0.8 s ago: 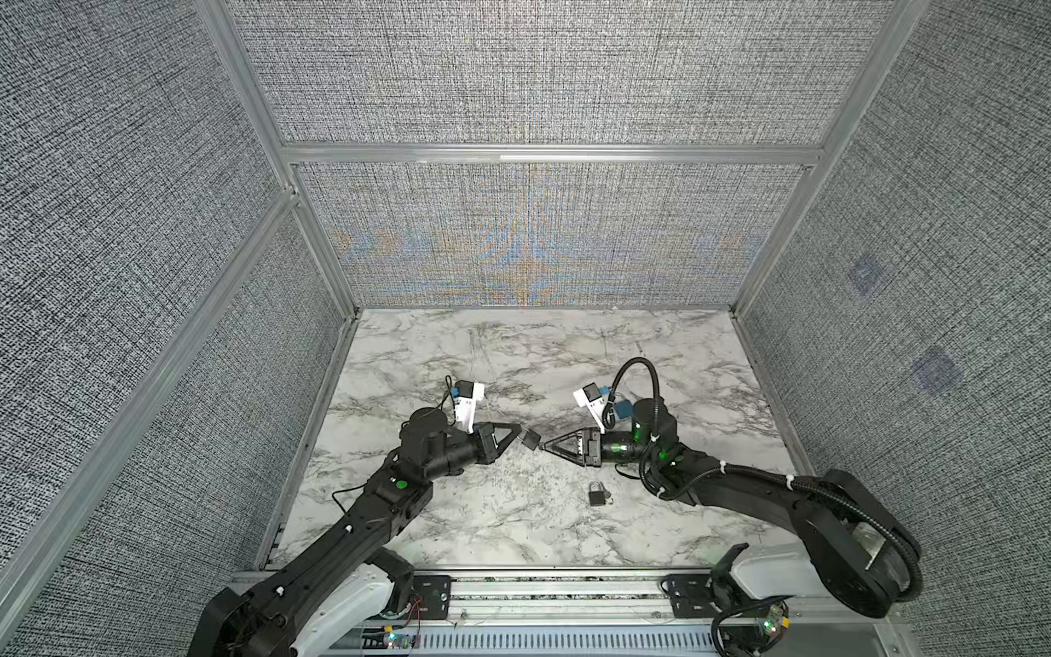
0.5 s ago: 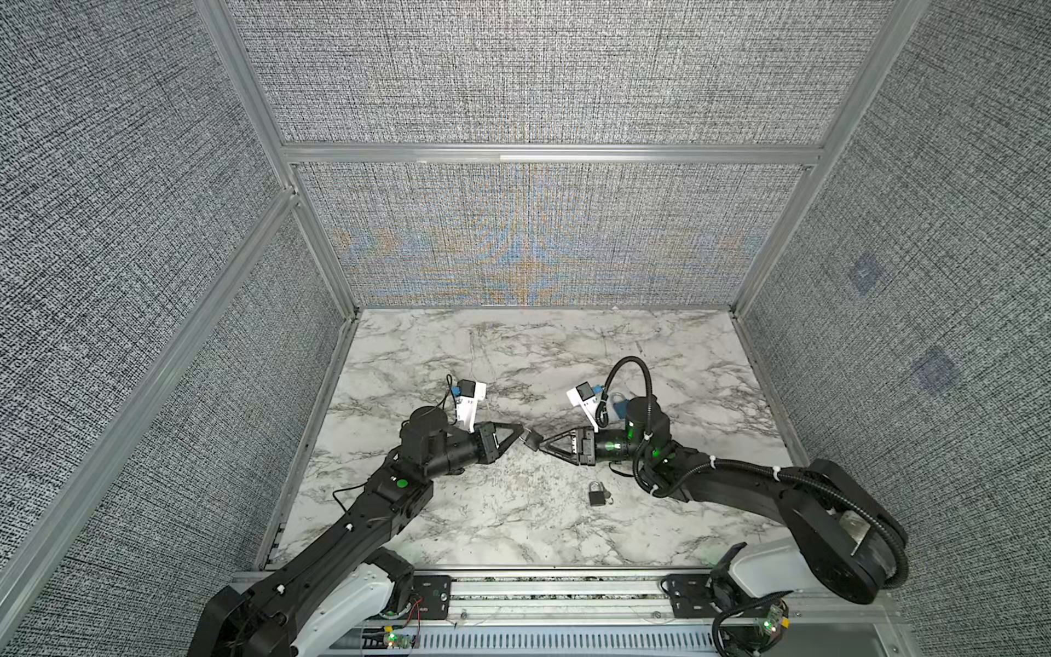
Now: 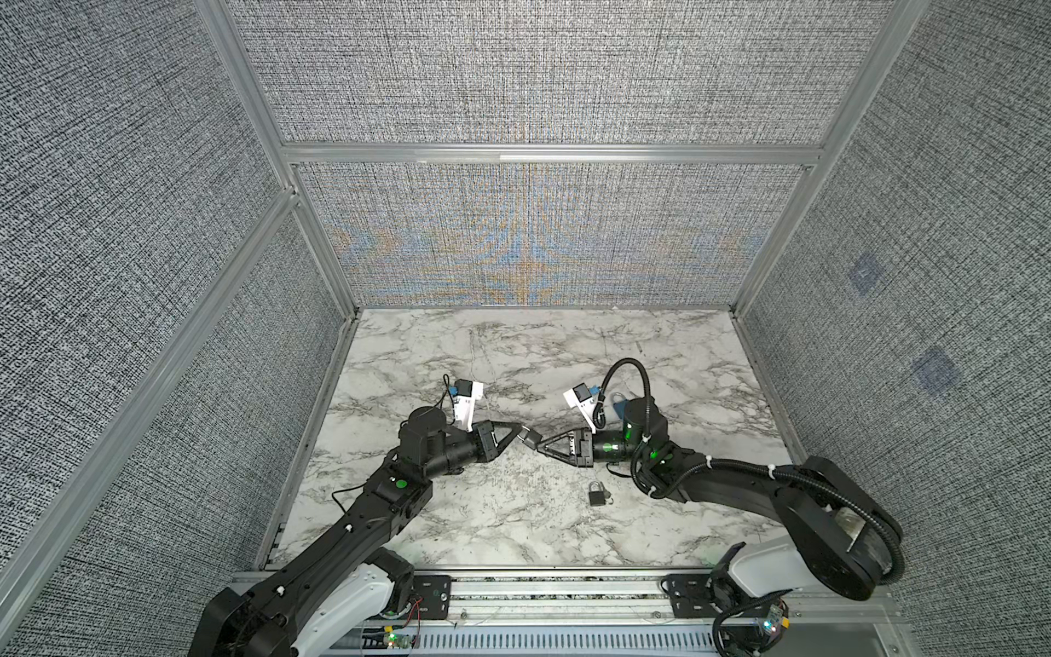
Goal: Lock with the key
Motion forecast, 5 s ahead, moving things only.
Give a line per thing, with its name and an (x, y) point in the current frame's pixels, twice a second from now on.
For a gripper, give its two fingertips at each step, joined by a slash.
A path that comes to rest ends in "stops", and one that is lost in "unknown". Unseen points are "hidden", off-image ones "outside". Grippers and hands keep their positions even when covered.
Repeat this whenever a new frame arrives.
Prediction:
small black padlock: (529, 435) (529, 435) (528, 437) (527, 437) (522, 433) (522, 432) (535, 437) (548, 442) stops
small silver key: (539, 445) (539, 443) (538, 444) (537, 445) (537, 446) (549, 439) (578, 429) (590, 426) (588, 429) (586, 430) (578, 425)
robot's left gripper: (519, 427)/(520, 427) (518, 426)/(519, 426) (519, 427)/(519, 427) (516, 426)/(516, 426) (511, 424)/(512, 423) (509, 422)/(510, 422) (527, 427)/(528, 427) (546, 426)/(547, 426) (548, 435)/(548, 435) (547, 434)/(548, 434) (537, 419)/(544, 418)
robot's right gripper: (537, 448)/(539, 447) (538, 447)/(540, 446) (537, 443)/(539, 442) (537, 446)/(538, 446) (540, 448)/(540, 448) (551, 447)/(551, 447) (588, 424)/(588, 424) (591, 427)/(591, 427) (588, 431)/(588, 431) (586, 432)/(586, 432) (577, 426)/(577, 426)

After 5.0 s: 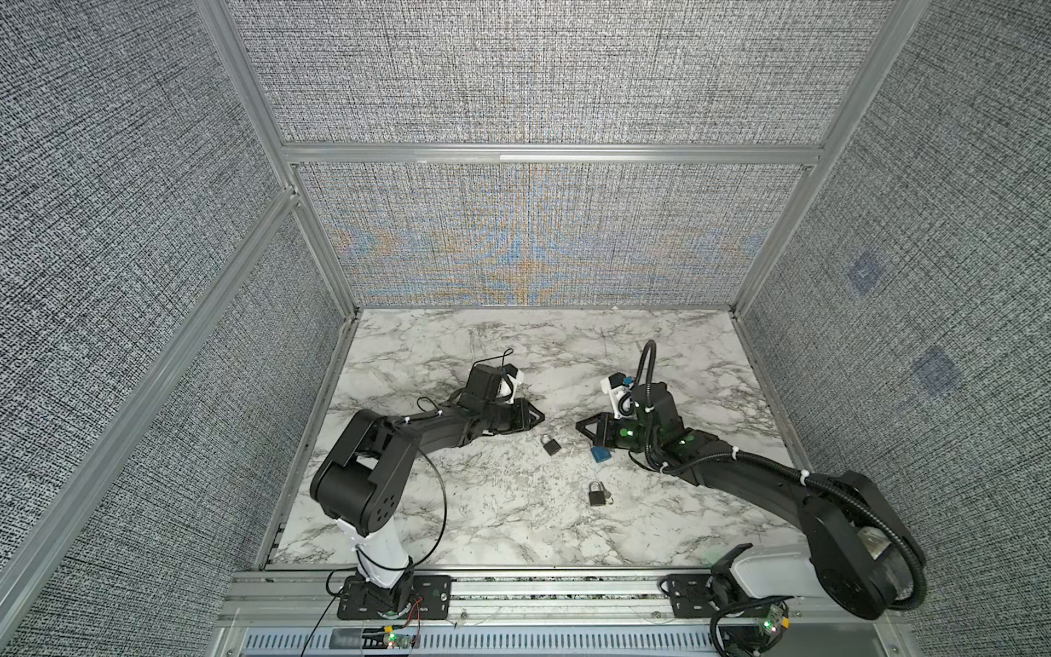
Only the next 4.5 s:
robot's left gripper: (537, 419)/(544, 418) (505, 403)/(513, 402) (480, 409)/(491, 408) (472, 408)/(490, 405) (414, 391)/(457, 381) (378, 405)/(422, 396) (379, 404)/(421, 399) (378, 400)/(420, 395) stops
robot's right gripper: (577, 426)/(577, 426) (564, 433)/(564, 433) (560, 437)/(561, 437) (557, 425)/(572, 425) (626, 393)/(667, 396) (697, 423)/(741, 434) (687, 409)/(730, 417) (681, 391)/(721, 397) stops

